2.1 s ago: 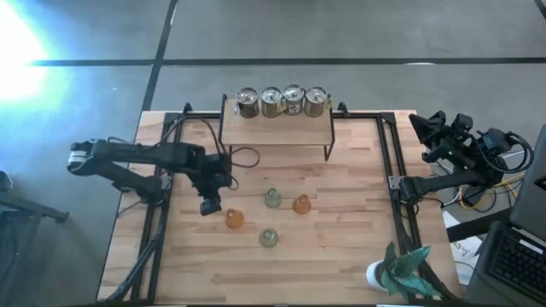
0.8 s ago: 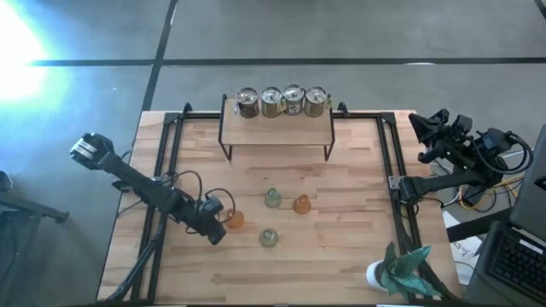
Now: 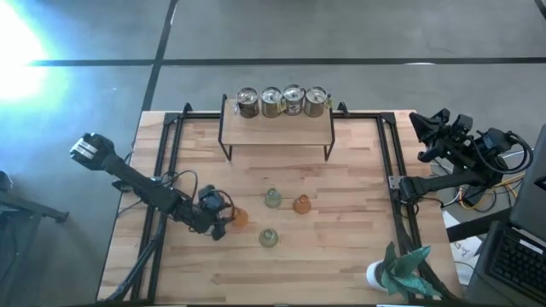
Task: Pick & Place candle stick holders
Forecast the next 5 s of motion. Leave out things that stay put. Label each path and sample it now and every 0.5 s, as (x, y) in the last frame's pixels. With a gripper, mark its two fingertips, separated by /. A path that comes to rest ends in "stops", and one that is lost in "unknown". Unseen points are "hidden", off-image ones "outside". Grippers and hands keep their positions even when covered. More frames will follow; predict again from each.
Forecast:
orange glass candle holder: (239, 217) (241, 213) (244, 214) (242, 188) (240, 158) (237, 128) (236, 123) (236, 122) (236, 123) stops
robot's left gripper: (233, 206)/(236, 218) (237, 204)/(240, 216) (246, 205)/(250, 216) (254, 201)/(256, 208) (251, 163)/(256, 169) (238, 122)/(244, 125) (238, 114)/(244, 117) (239, 116)/(245, 119) (236, 117)/(244, 121) (234, 116)/(246, 123) (231, 100)/(243, 108)
robot's right gripper: (409, 114)/(409, 114) (414, 109)/(414, 109) (420, 106)/(420, 105) stops

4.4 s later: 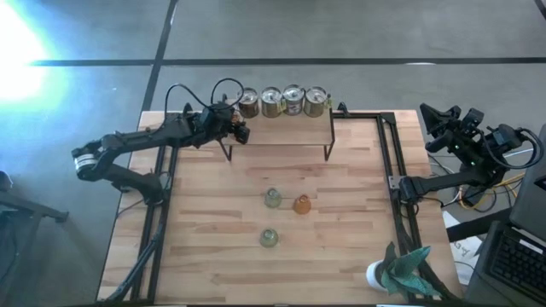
robot's left gripper: (234, 117)/(246, 123) (233, 104)/(245, 111) (240, 122)/(242, 135) (261, 175)/(260, 192) (259, 189)/(258, 204) (265, 193)/(265, 207) (275, 194)/(275, 208) (282, 187)/(283, 202) (283, 187)/(284, 201) (286, 191)/(287, 204) (287, 193)/(288, 200)

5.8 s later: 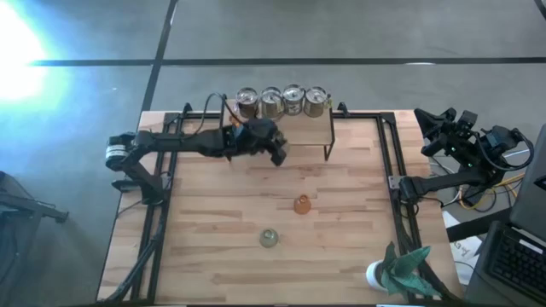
green glass candle holder: (280, 145) (269, 119) (270, 119) hidden hidden hidden hidden hidden hidden hidden hidden
robot's left gripper: (282, 134)/(286, 139) (270, 117)/(276, 121) (272, 115)/(277, 119) (260, 113)/(267, 115) (260, 115)/(267, 116) (257, 117)/(264, 119) (258, 114)/(265, 116) (254, 114)/(268, 117) (253, 112)/(268, 114) (257, 114)/(271, 117) (246, 116)/(261, 121)

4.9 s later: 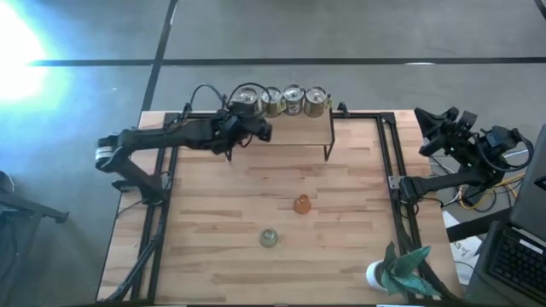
green glass candle holder: (269, 238) (269, 238) (269, 238) (269, 238) (269, 238) (266, 240) (262, 243) (259, 245) (255, 245) (253, 242) (264, 206)
robot's left gripper: (248, 114)/(263, 118) (243, 145)/(253, 159) (219, 167)/(226, 182) (220, 204)/(215, 221) (218, 217)/(212, 230) stops
robot's right gripper: (413, 110)/(414, 110) (401, 110)/(402, 110) (346, 148)/(346, 148) (313, 195)/(313, 195) (296, 225)/(297, 218) (279, 242)/(280, 228) (266, 249)/(267, 235) (257, 252)/(258, 238) (250, 251)/(250, 238) (244, 245)/(245, 237) (250, 224)/(250, 217)

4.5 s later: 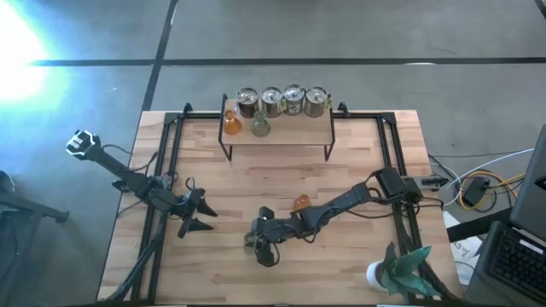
green glass candle holder: (253, 242) (264, 206) (274, 164) (283, 133) (287, 129) (291, 125) stops
robot's right gripper: (244, 245)/(245, 237) (250, 224)/(250, 217) (264, 160)/(267, 155) (275, 128)/(279, 123) (281, 123)/(285, 119) (288, 120)/(294, 117) (287, 120)/(292, 117) (288, 121)/(293, 118) (286, 120)/(296, 115) (280, 117)/(291, 110) (282, 102)/(296, 92)

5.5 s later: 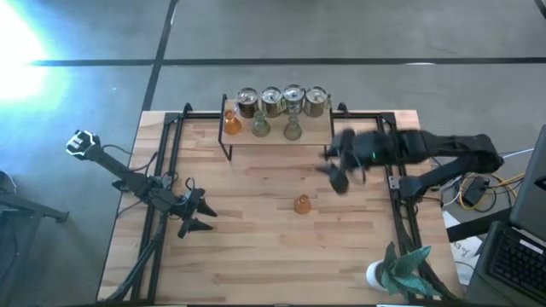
orange glass candle holder: (302, 205) (302, 205) (302, 205) (302, 205) (300, 203) (299, 201) (298, 199) (298, 199) (305, 185) (316, 161) (325, 142)
robot's right gripper: (314, 164)/(317, 153) (322, 201)/(324, 195) (316, 221)/(322, 209) (303, 219)/(309, 209) (297, 208)/(307, 199) (292, 204)/(302, 194) (287, 197)/(298, 188) (290, 192)/(295, 189) (289, 193)/(293, 189) (294, 181)/(298, 176) (312, 138)/(316, 134)

